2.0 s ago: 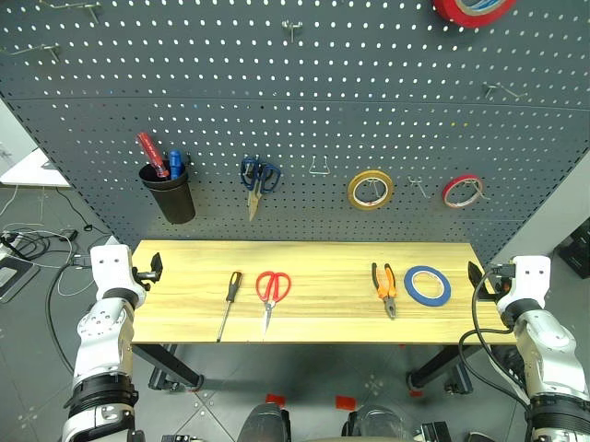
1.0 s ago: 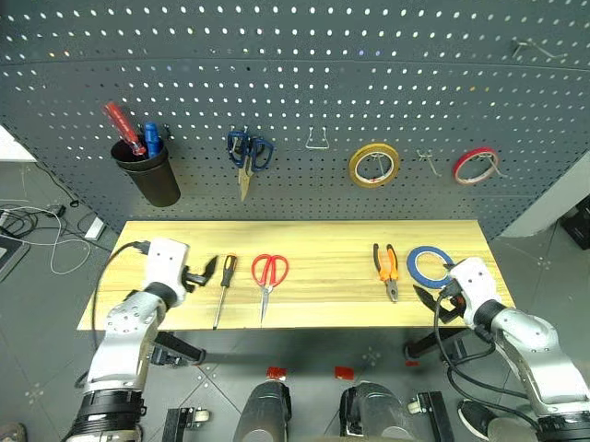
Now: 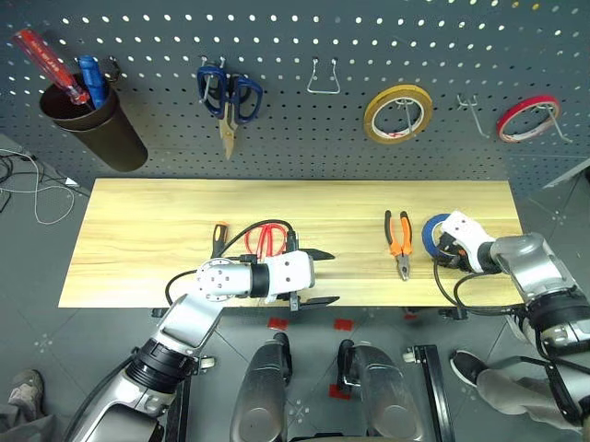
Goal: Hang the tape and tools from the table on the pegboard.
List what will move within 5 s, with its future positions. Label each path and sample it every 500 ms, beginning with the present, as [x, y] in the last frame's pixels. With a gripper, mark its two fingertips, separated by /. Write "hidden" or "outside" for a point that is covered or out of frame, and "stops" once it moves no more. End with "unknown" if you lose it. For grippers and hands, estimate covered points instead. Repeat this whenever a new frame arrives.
blue tape roll: [448, 238] [469, 212] [469, 148] [454, 133] [449, 129] [454, 128] [459, 127] [458, 131] [460, 130] [456, 130] [461, 132]
orange-handled pliers: [399, 244] [396, 242] [392, 239] [392, 239] [393, 238] [389, 237] [360, 214] [324, 46] [319, 35] [313, 44] [323, 55]
left gripper: [340, 297]/[336, 257] [355, 270]/[343, 232] [348, 255]/[334, 218] [316, 276]/[309, 239] [298, 293]/[295, 254] [301, 293]/[298, 254] [289, 275]/[274, 241] [283, 209]/[254, 186] [283, 195]/[254, 174] [283, 192]/[254, 172] [277, 235]/[242, 221]
right gripper: [436, 257]/[446, 245] [448, 240]/[457, 229] [426, 203]/[442, 194] [400, 241]/[426, 225] [383, 245]/[407, 242] [385, 239]/[396, 239] [354, 220]/[365, 218] [313, 60]/[327, 58] [309, 51]/[325, 50] [304, 63]/[320, 62] [312, 132]/[362, 127]

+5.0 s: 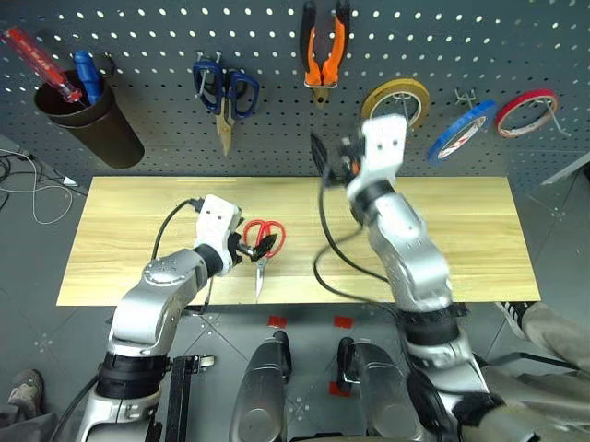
blue tape roll: [461, 132] [464, 131] [461, 134] [452, 136] [452, 136] [449, 136] [457, 137] [453, 135] [451, 135] [445, 137] [449, 145]
orange-handled pliers: [323, 55] [321, 54] [325, 57] [323, 63] [323, 63] [320, 63] [320, 63] [312, 63] [309, 63] [309, 64] [326, 71]
red-handled scissors: [262, 255] [262, 255] [265, 255] [259, 247] [230, 214] [217, 129] [223, 127] [218, 124] [213, 124] [213, 124] [231, 126]
black and orange screwdriver: [214, 257] [214, 257] [218, 257] [217, 260] [217, 260] [214, 261] [214, 261] [210, 263] [210, 263] [183, 233] [88, 67]
left gripper: [277, 235]/[242, 221] [275, 275]/[238, 269] [270, 263]/[249, 261] [258, 256]/[249, 255] [225, 228]/[218, 227] [212, 159]/[205, 157] [243, 170]/[208, 158] [222, 241]/[182, 237] [219, 250]/[204, 247] [190, 223]/[181, 221] [97, 62]/[84, 61]
right gripper: [312, 132]/[362, 127] [290, 261]/[318, 230] [310, 278]/[333, 246] [316, 265]/[342, 235] [321, 221]/[358, 185] [322, 190]/[364, 156] [316, 184]/[358, 152] [296, 241]/[329, 213] [278, 270]/[301, 230] [277, 266]/[300, 222] [268, 221]/[299, 174]

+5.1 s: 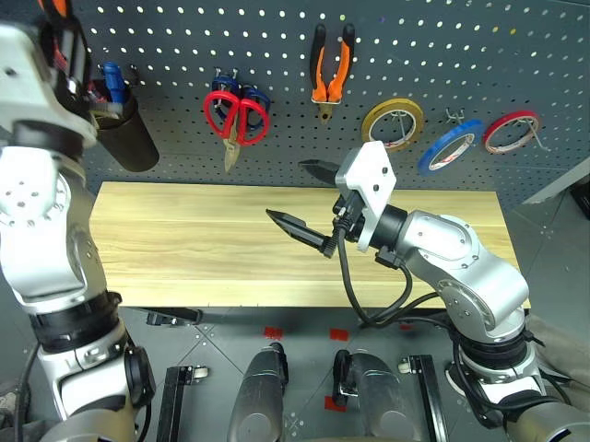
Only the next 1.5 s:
blue tape roll: [451, 147] [448, 148] [442, 154] [434, 162]
orange-handled pliers: [330, 73] [330, 75] [326, 86] [322, 101]
red-handled scissors: [235, 126] [235, 127] [236, 134] [239, 143]
black and orange screwdriver: [66, 28] [53, 14] [90, 74] [126, 111]
left gripper: [76, 23]/[61, 23] [54, 7]/[41, 9] [142, 109]/[103, 109] [200, 211]/[150, 209]
right gripper: [265, 210]/[299, 163] [267, 195]/[302, 152] [283, 204]/[318, 169] [327, 218]/[362, 202]

